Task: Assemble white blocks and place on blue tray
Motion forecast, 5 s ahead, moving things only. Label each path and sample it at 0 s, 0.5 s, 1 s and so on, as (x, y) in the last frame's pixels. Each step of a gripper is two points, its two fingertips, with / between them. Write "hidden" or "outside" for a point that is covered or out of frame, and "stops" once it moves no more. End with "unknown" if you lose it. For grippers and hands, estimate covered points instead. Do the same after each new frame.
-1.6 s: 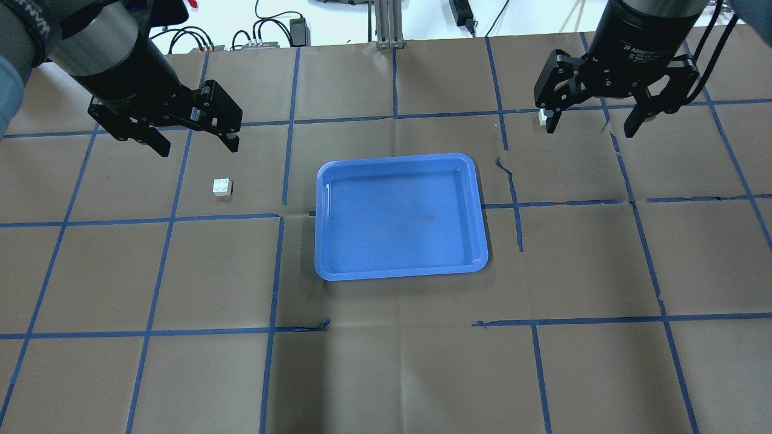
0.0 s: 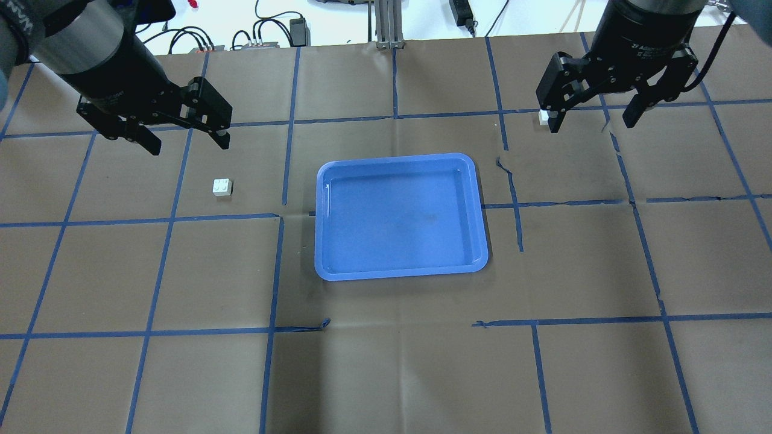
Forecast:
white block: (222, 188) (222, 188) (222, 188) (222, 188) (222, 187) (222, 182) (224, 176) (273, 171) (335, 188) (374, 212) (381, 224)
robot's left gripper: (162, 149)/(224, 143) (147, 149)/(203, 141) (167, 139)/(211, 133) (193, 158)/(231, 155) (207, 180)/(241, 178) (216, 180)/(232, 179) (222, 167)/(235, 171) (271, 157)/(278, 168) (343, 174)/(348, 188) (387, 204)/(389, 219) (388, 217)/(389, 231)
robot's right gripper: (554, 129)/(622, 124) (566, 122)/(611, 91) (608, 108)/(620, 66) (646, 65)/(631, 24) (631, 51)/(615, 14) (598, 77)/(587, 44) (573, 103)/(563, 71) (565, 125)/(557, 94) (561, 140)/(554, 109) (561, 136)/(554, 105) (556, 131)/(550, 101)

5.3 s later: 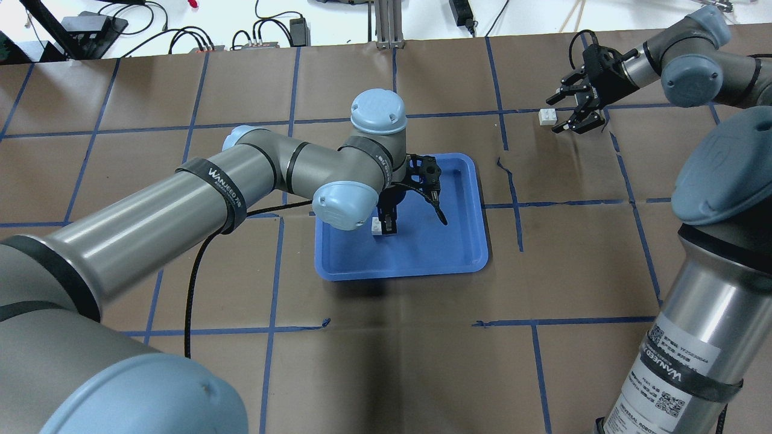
white block: (548, 117) (548, 117) (551, 106) (545, 84) (516, 101) (446, 148) (411, 181) (403, 209) (402, 223) stops
robot's left gripper: (387, 218)/(388, 232) (386, 206)/(390, 239) (384, 184)/(390, 223) (332, 161)/(344, 205) (235, 157)/(254, 201) (215, 150)/(251, 184) (184, 140)/(243, 149) (172, 143)/(236, 135) (166, 138)/(231, 127) (161, 130)/(226, 117) (169, 132)/(233, 120)
robot's right gripper: (555, 130)/(549, 103) (551, 122)/(548, 110) (556, 106)/(554, 93) (552, 89)/(549, 76) (509, 116)/(506, 102) (445, 158)/(445, 143) (407, 196)/(409, 181) (403, 220)/(405, 205) (403, 231)/(403, 215) stops

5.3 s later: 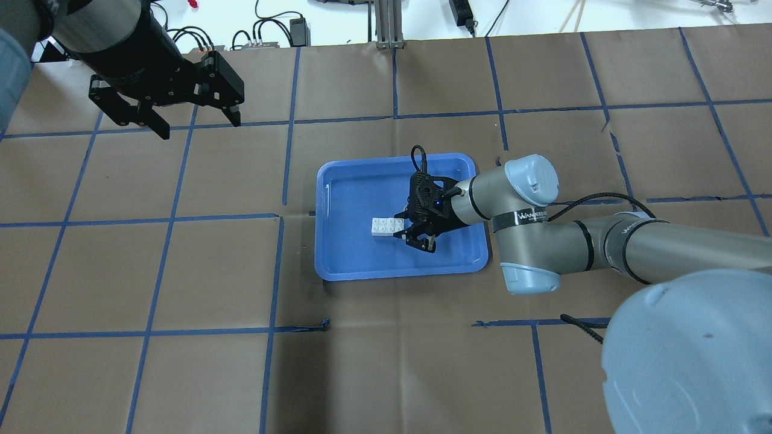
robot's left gripper: (170, 133)/(235, 121) (160, 132)/(227, 118) (155, 145)/(222, 132) (155, 147)/(223, 134) (159, 137)/(226, 124) stops
robot's right gripper: (397, 234)/(398, 219) (397, 234)/(398, 219) (397, 235)/(398, 219) (397, 236)/(398, 220) (397, 237)/(398, 219) (397, 239)/(399, 210) (398, 242)/(402, 203) (400, 231)/(406, 192) (409, 220)/(416, 181) (435, 196)/(444, 159) (498, 162)/(524, 132)

